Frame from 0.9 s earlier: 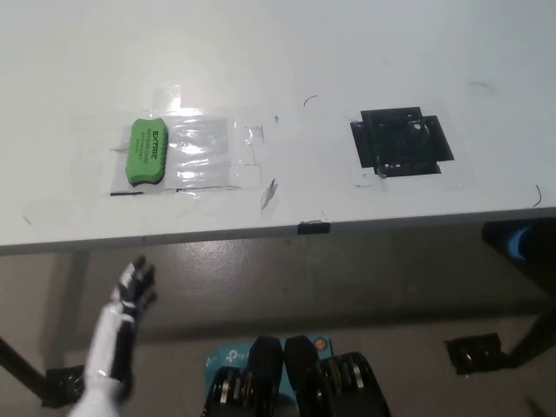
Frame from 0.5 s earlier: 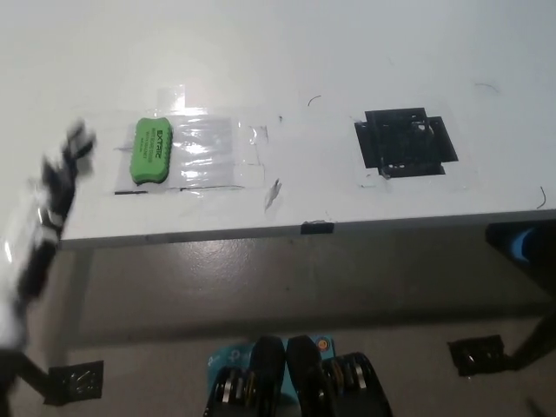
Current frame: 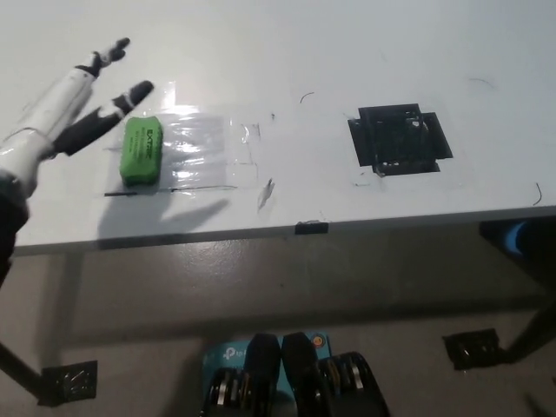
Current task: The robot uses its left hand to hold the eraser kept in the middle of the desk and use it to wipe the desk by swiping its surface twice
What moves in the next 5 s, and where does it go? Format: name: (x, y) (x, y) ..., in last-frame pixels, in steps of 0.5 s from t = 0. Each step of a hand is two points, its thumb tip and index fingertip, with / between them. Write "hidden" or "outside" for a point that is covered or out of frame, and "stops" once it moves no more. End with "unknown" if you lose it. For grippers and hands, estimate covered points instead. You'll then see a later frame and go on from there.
green eraser: (146, 151) (146, 151) (144, 150) (142, 149) (140, 148) (138, 148) (144, 152) (170, 168) (182, 170) (182, 165) (215, 161)
left robot hand: (150, 84)/(128, 40) (198, 142)/(163, 96) (173, 173)/(142, 115) (183, 197)/(157, 132) (223, 206)/(199, 142) (212, 211)/(184, 153) (223, 197)/(188, 147) (243, 203)/(208, 155) (257, 219)/(224, 164) (264, 220)/(228, 163) (302, 204)/(260, 154)

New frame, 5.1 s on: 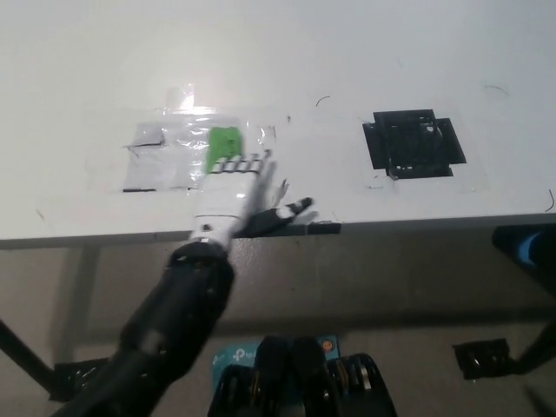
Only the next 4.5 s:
green eraser: (223, 160) (308, 162) (343, 164) (370, 168) (361, 167) (284, 153) (211, 150) (142, 155) (125, 161) (116, 170)
left robot hand: (311, 201)/(268, 152) (396, 216)/(355, 162) (430, 231)/(391, 171) (456, 244)/(421, 180) (449, 223)/(408, 170) (364, 186)/(325, 144) (290, 178)/(251, 137) (223, 178)/(181, 139) (208, 184)/(163, 144) (171, 168)/(135, 138)
right robot hand: outside (539, 288)/(554, 283) (528, 285)/(552, 275) (526, 278)/(550, 268) (529, 276)/(552, 268) (538, 275)/(554, 271) outside outside outside outside

